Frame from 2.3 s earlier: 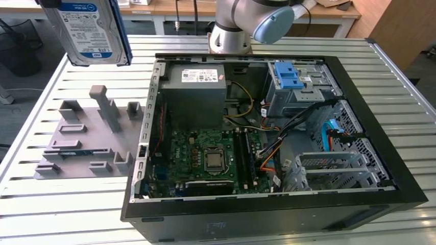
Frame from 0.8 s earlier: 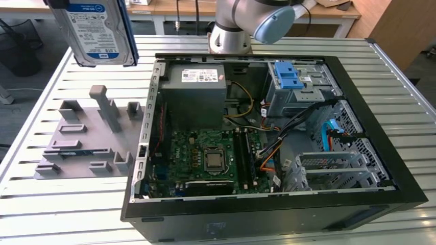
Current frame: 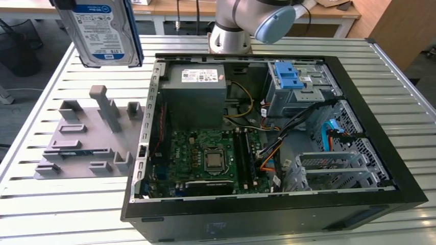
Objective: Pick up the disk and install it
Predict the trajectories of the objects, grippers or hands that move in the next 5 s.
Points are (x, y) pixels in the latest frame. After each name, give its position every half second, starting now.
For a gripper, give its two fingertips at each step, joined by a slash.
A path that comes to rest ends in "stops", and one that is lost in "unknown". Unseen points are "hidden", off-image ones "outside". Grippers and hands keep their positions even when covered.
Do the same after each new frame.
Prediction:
hard disk in blue caddy: (103, 29) (104, 29) (105, 29) (105, 29) (108, 31) (110, 33) (114, 34) (118, 35) (122, 35) (127, 36) (131, 37)
robot gripper: (66, 8)/(69, 3) (67, 8)/(70, 3) (68, 9)/(71, 3) (69, 9)/(72, 3) (72, 11)/(74, 5) (75, 13)/(78, 7) (79, 14)/(82, 8) (83, 14)/(86, 9) (88, 15)/(91, 10) (93, 16)/(96, 10) (98, 17)/(100, 11)

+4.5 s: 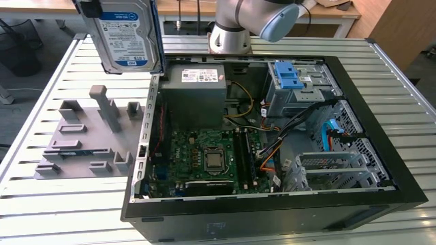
hard disk in blue caddy: (127, 36) (131, 37) (135, 38) (139, 39) (142, 39) (146, 40) (149, 40) (152, 41) (154, 42) (157, 42) (159, 43)
robot gripper: (93, 16)/(96, 10) (98, 17)/(100, 11) (102, 17)/(105, 12) (107, 18)/(109, 12) (111, 18)/(113, 13) (115, 19)/(117, 13) (119, 19)/(121, 14) (122, 20)/(124, 14) (125, 20)/(127, 15) (127, 21)/(129, 16) (130, 21)/(132, 16)

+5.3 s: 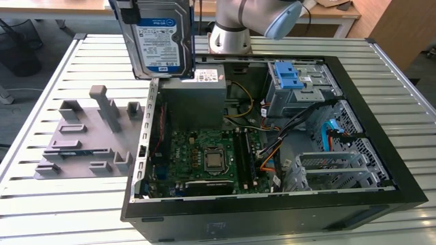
hard disk in blue caddy: (160, 43) (163, 44) (167, 44) (170, 45) (174, 45) (177, 45) (180, 46) (183, 47) (187, 48) (191, 49) (196, 50)
robot gripper: (131, 22)/(134, 16) (136, 23)/(138, 17) (139, 24)/(141, 18) (143, 24)/(144, 19) (147, 25)/(148, 19) (150, 25)/(152, 20) (154, 26)/(156, 20) (158, 27)/(160, 21) (162, 28)/(164, 22) (167, 29)/(168, 23) (171, 30)/(172, 24)

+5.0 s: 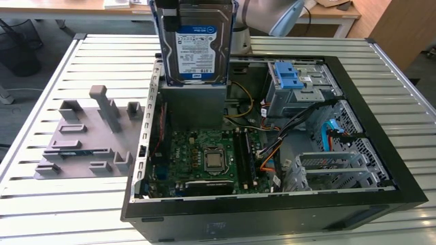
hard disk in blue caddy: (196, 50) (200, 51) (204, 52) (208, 53) (212, 54) (216, 54) (220, 55) (224, 56) (229, 57) (233, 58) (238, 59)
robot gripper: (171, 30)/(172, 24) (176, 31)/(177, 25) (181, 31)/(181, 26) (185, 32)/(186, 27) (190, 33)/(191, 28) (194, 34)/(195, 28) (199, 35)/(200, 29) (204, 36)/(204, 30) (209, 37)/(209, 31) (214, 38)/(214, 32) (218, 39)/(218, 33)

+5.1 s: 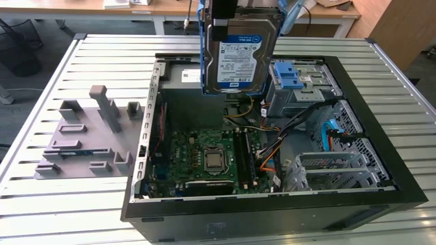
hard disk in blue caddy: (238, 59) (241, 60) (243, 60) (243, 60) (243, 61) (244, 63) (244, 65) (244, 67) (245, 70) (247, 71) (250, 72)
robot gripper: (219, 39)/(219, 33) (222, 39)/(222, 34) (224, 39)/(224, 34) (224, 40)/(224, 34) (224, 41)/(224, 36) (225, 43)/(225, 38) (225, 46)/(225, 40) (225, 48)/(225, 42) (225, 52)/(225, 46) (229, 52)/(229, 46) (231, 53)/(231, 47)

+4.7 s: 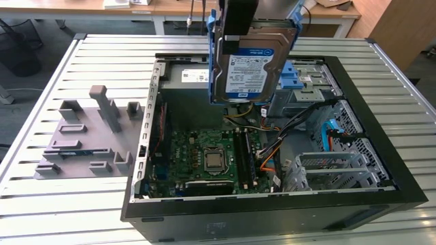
hard disk in blue caddy: (249, 71) (251, 73) (253, 76) (254, 80) (256, 84) (257, 88) (259, 92) (261, 94) (264, 97) (266, 100) (267, 103)
robot gripper: (230, 52)/(230, 46) (232, 54)/(232, 48) (234, 57)/(233, 51) (235, 61)/(234, 55) (237, 66)/(236, 59) (238, 70)/(238, 63) (240, 74)/(239, 67) (242, 77)/(242, 71) (245, 81)/(244, 74) (247, 84)/(246, 77) (249, 86)/(248, 80)

